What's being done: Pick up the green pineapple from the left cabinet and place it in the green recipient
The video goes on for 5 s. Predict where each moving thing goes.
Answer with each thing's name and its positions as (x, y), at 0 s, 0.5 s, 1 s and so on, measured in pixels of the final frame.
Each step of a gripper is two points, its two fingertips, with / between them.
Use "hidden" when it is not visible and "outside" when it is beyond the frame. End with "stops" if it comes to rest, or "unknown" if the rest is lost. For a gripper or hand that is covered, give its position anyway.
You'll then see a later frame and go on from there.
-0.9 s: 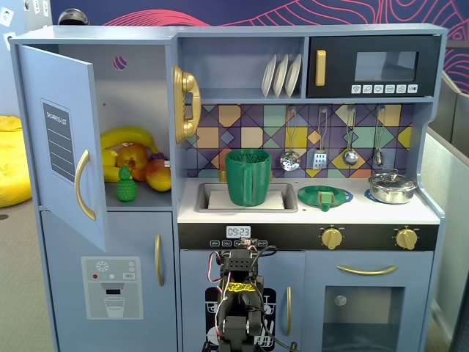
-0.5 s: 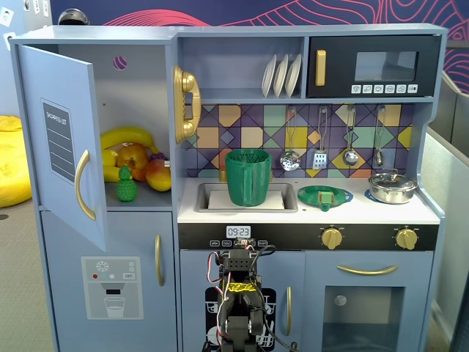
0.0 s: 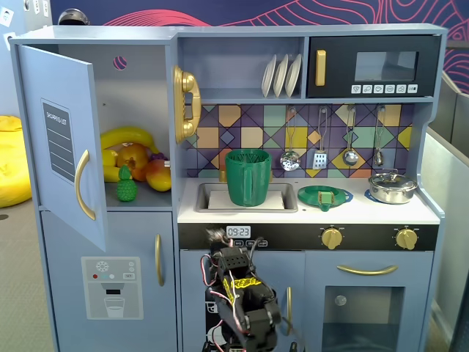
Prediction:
green toy pineapple: (127, 185) (127, 185) (127, 185) (127, 185) (127, 185) (126, 185) (123, 185) (124, 184) (126, 183) (133, 169) (186, 160)
gripper: (226, 306)/(225, 306) (177, 242)/(177, 243) (159, 205)/(142, 213) (154, 188)/(136, 197) (148, 185)/(127, 192) (138, 188)/(118, 196) (134, 188)/(114, 195) (130, 186)/(115, 192) (130, 184)/(124, 188) (140, 163)/(134, 169) (211, 159)/(205, 164)

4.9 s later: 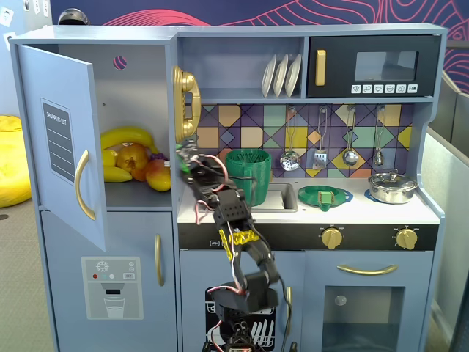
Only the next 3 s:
gripper: (197, 157)/(192, 162) (244, 142)/(238, 144) (260, 138)/(254, 140) (262, 145)/(233, 153) (254, 169)/(252, 170) (254, 273)/(254, 273) (250, 323)/(248, 323)

